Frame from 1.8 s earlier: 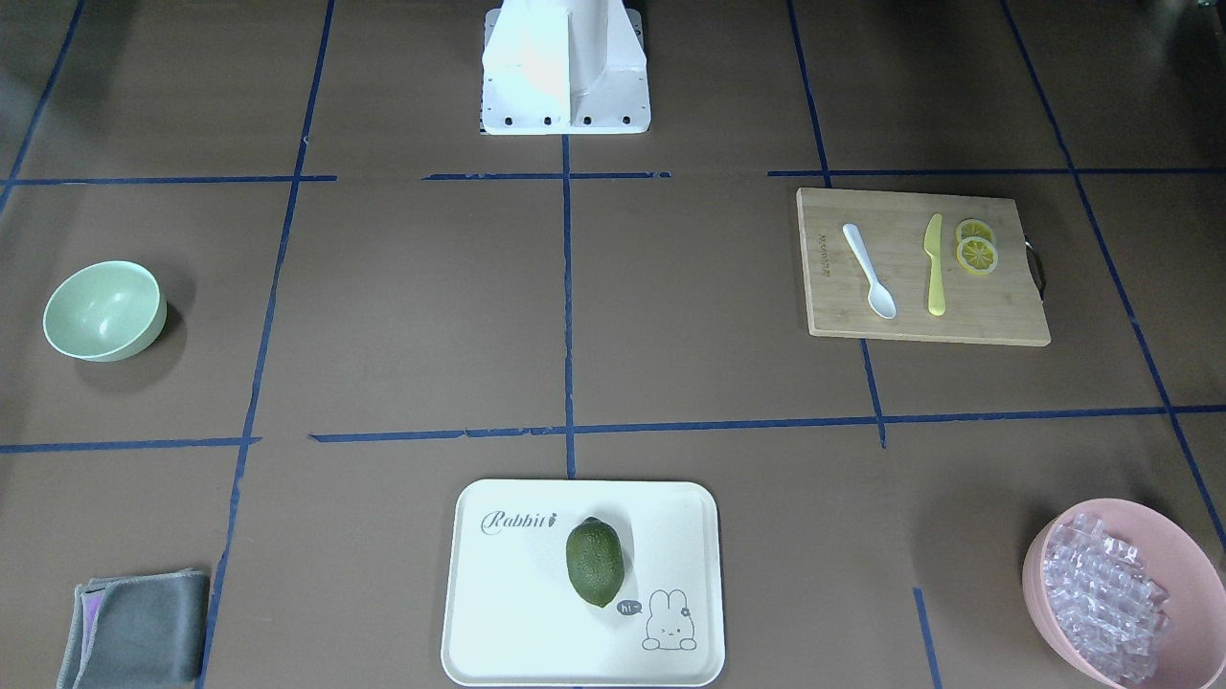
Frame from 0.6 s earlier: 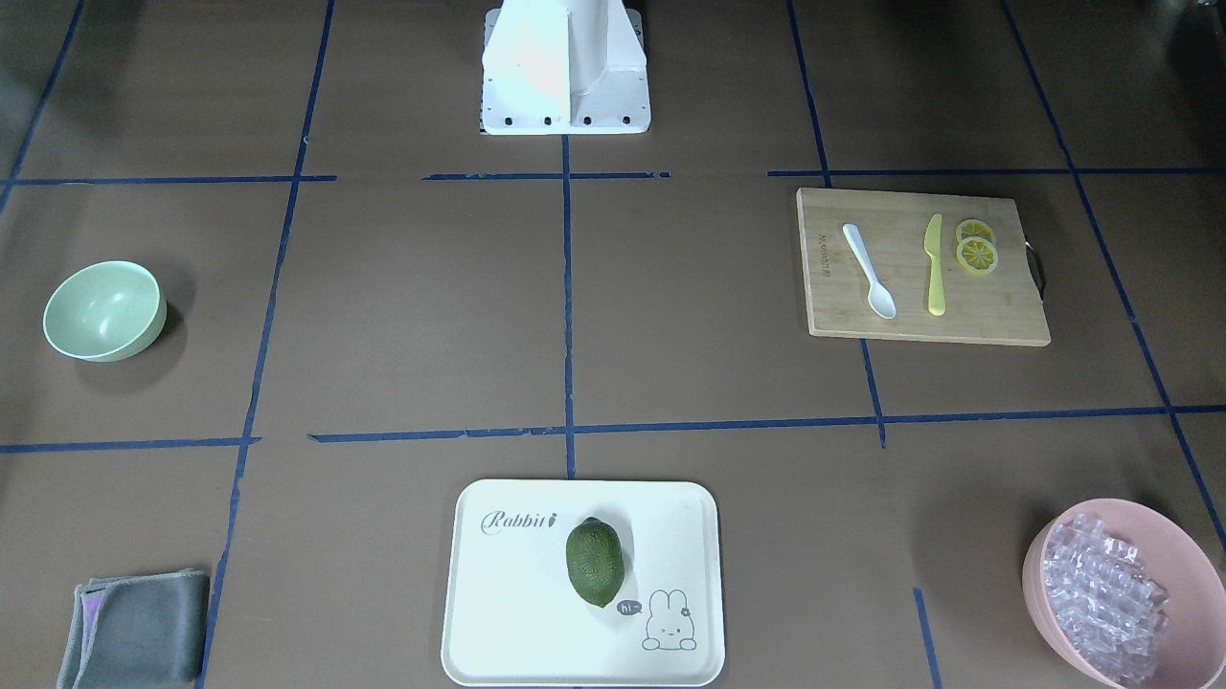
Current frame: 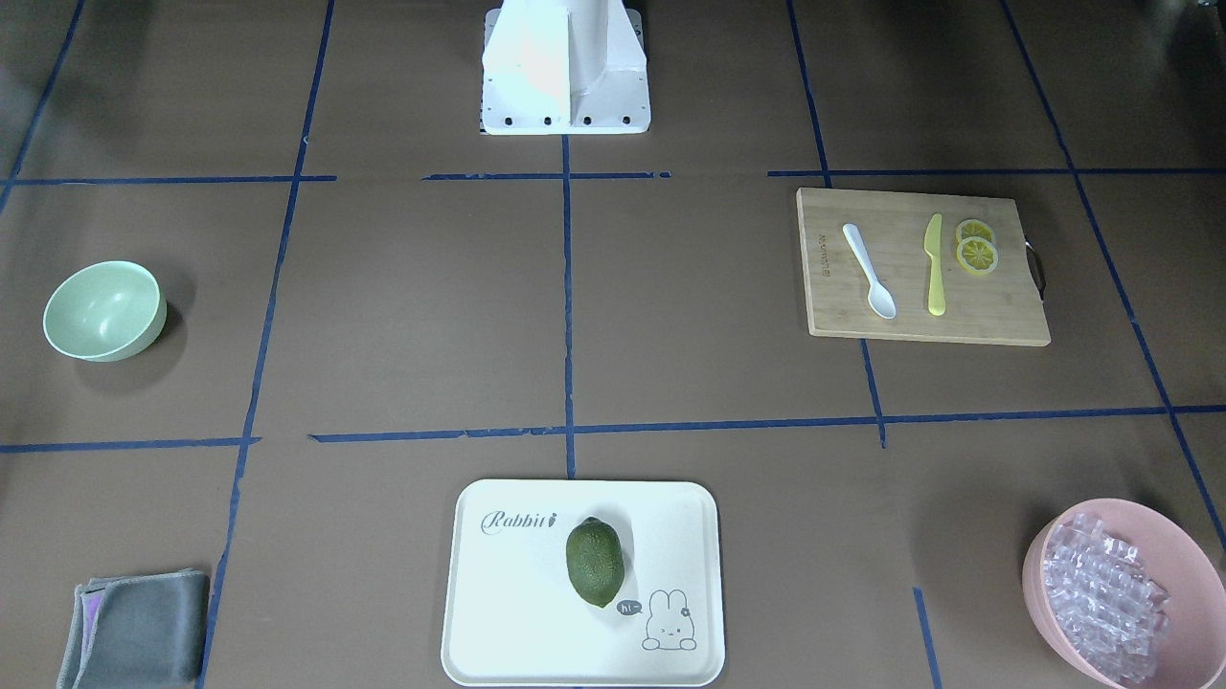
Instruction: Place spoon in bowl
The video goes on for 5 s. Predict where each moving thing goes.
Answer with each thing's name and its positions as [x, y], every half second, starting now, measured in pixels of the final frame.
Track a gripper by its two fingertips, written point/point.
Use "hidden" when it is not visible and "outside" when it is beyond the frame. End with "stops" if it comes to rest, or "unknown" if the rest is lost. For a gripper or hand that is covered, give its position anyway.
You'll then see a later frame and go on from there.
mint green bowl: [105, 312] [105, 312] [105, 312] [105, 312] [105, 312] [142, 306] [292, 281] [442, 257] [532, 249] [549, 262] [566, 275]
robot's right gripper: outside outside [27, 306]/outside [78, 309]/[9, 312] [81, 311]/[23, 313] [65, 312]/[57, 312] [136, 268]/[133, 268] [366, 242]/[363, 242] [504, 239]/[501, 238] [521, 258]/[519, 258] [534, 261]/[516, 260]

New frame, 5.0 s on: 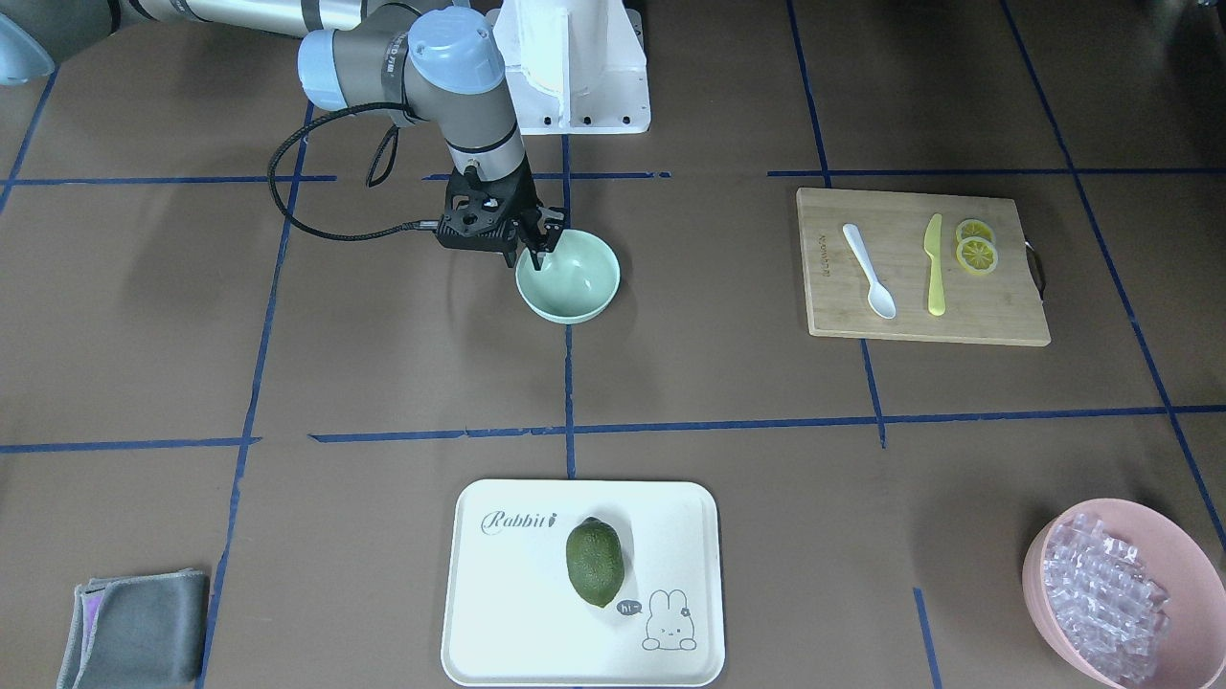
robot's left gripper: outside outside outside/[1166, 280] [1095, 261]/[1024, 258] [958, 262]/[894, 266] [917, 272]/[859, 277] [902, 270]/[848, 274] [896, 269]/[845, 273] [891, 268]/[844, 272] [879, 270]/[856, 272] [875, 268]/[864, 269]
robot's right gripper: [536, 261]/[514, 260] [552, 250]/[489, 247] [501, 245]/[431, 239] [356, 268]/[277, 269] [158, 287]/[66, 298] [70, 293]/outside stops

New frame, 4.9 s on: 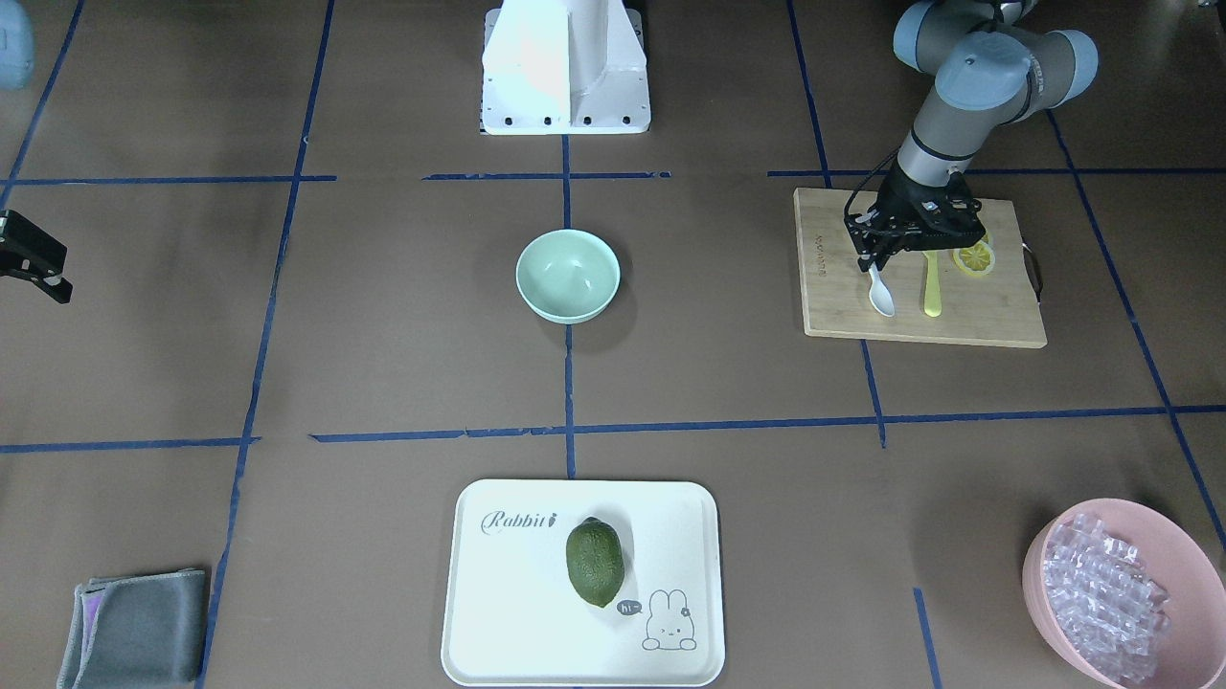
white plastic spoon: [870, 274] [863, 248] [740, 229] [620, 221] [572, 253] [568, 256] stops
robot's left gripper: [874, 268]/[864, 269] [867, 242]/[856, 243] [752, 206]/[741, 208] [609, 206]/[597, 207] [576, 235]/[564, 236] [572, 231]/[560, 233] [577, 223]/[549, 227] [603, 215]/[537, 222] [719, 216]/[649, 220] [886, 247]/[810, 243] [1045, 265]/[965, 256]
robot's right gripper: [64, 296]/outside [65, 294]/outside [65, 293]/outside [64, 293]/outside [64, 293]/outside [64, 293]/outside [64, 293]/outside [63, 292]/outside [3, 276]/outside outside outside

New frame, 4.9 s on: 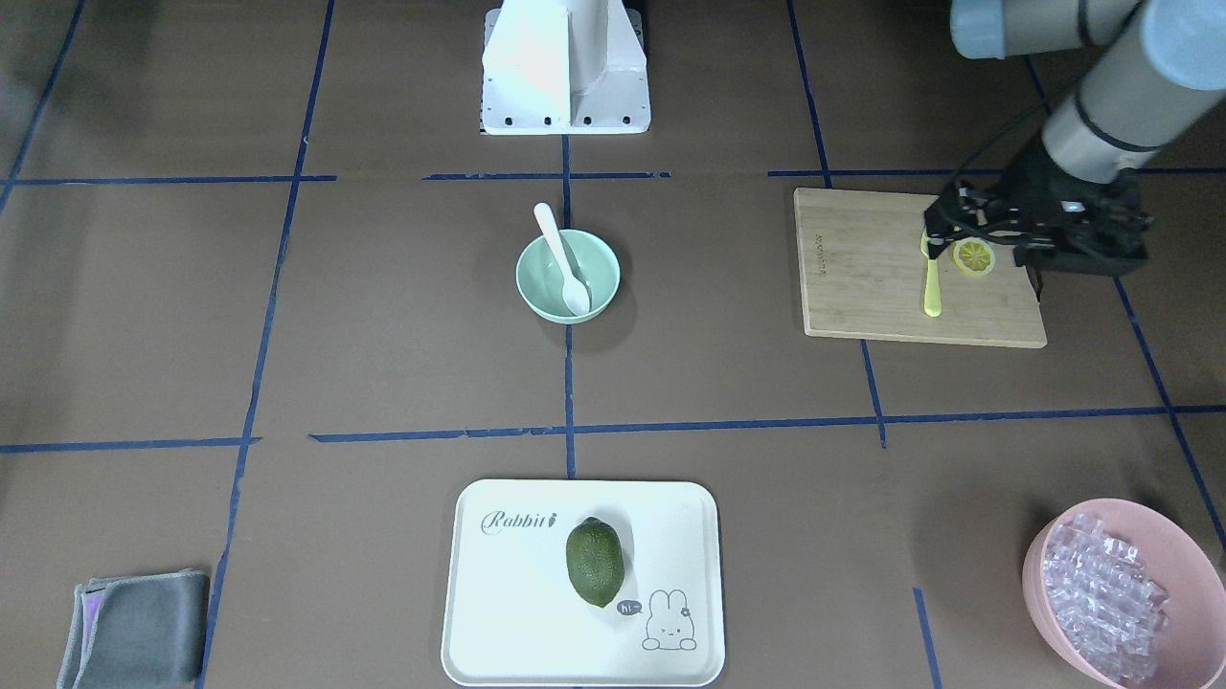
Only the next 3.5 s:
robot's left gripper: [1010, 262]/[930, 255] [1206, 283]/[1125, 270] outside outside outside stops

